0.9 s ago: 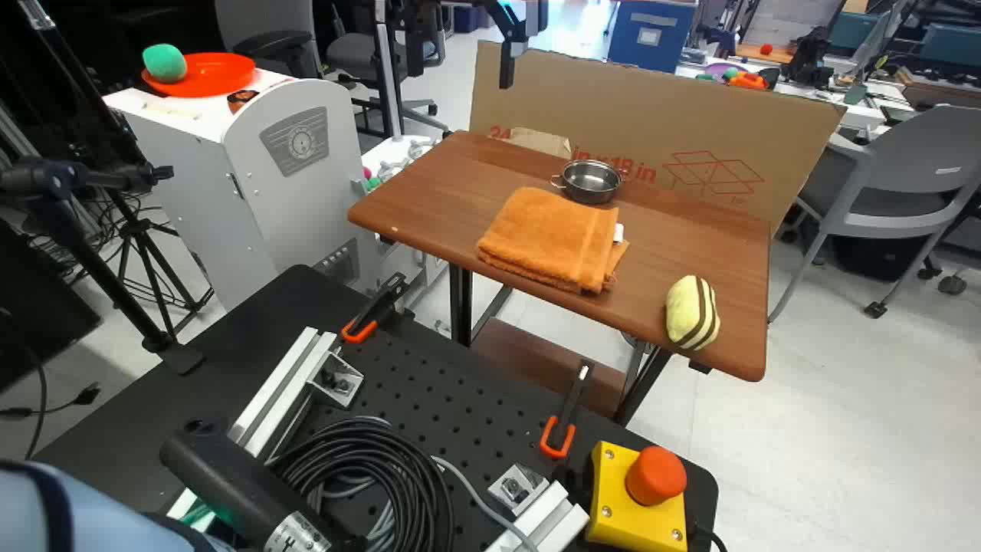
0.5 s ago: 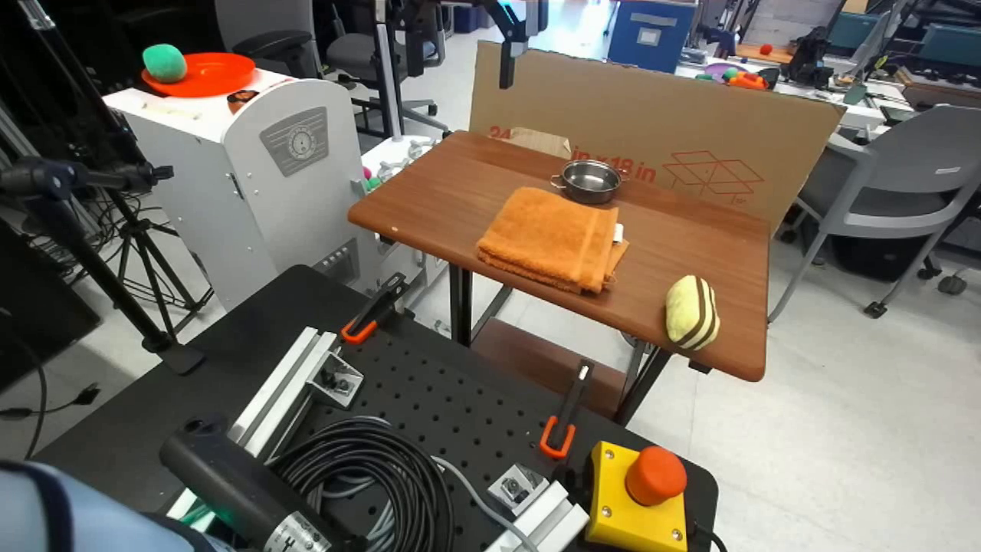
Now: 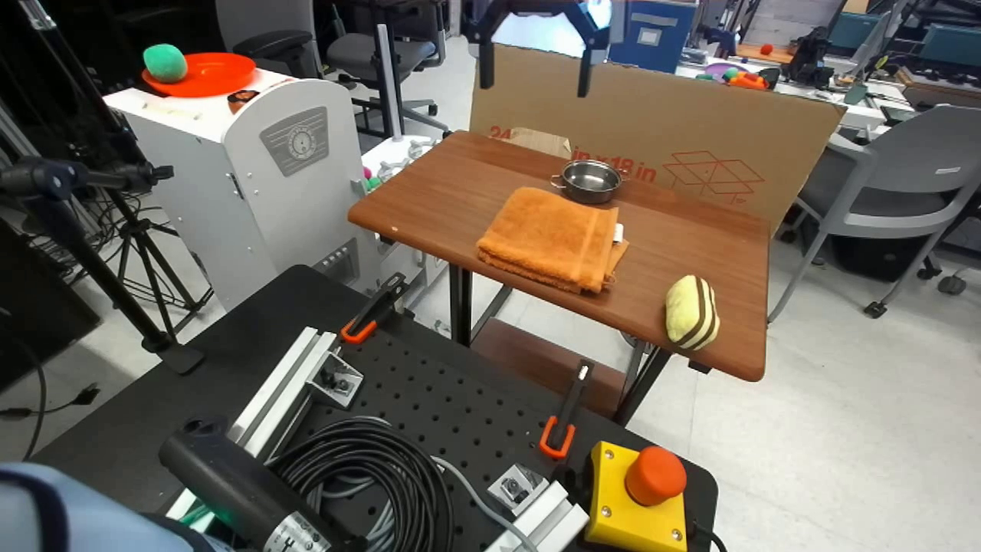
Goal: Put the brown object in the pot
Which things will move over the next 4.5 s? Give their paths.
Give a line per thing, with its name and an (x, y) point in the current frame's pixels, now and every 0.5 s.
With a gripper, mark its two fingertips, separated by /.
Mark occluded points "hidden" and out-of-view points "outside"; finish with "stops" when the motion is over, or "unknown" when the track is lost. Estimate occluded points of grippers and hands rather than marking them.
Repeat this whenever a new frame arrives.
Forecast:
yellow and brown striped plush: (691, 313) (691, 313) (691, 313) (691, 313) (686, 303) (648, 226) (612, 160) (595, 166) (591, 170) (590, 174)
gripper: (581, 95)/(493, 89) (715, 173)/(617, 158) (765, 270)/(668, 242) (749, 311)/(666, 279) (720, 326)/(667, 305) (682, 271)/(666, 265) (619, 155)/(610, 153) (602, 161)/(594, 159) (597, 176)/(579, 172) (622, 155)/(573, 147)

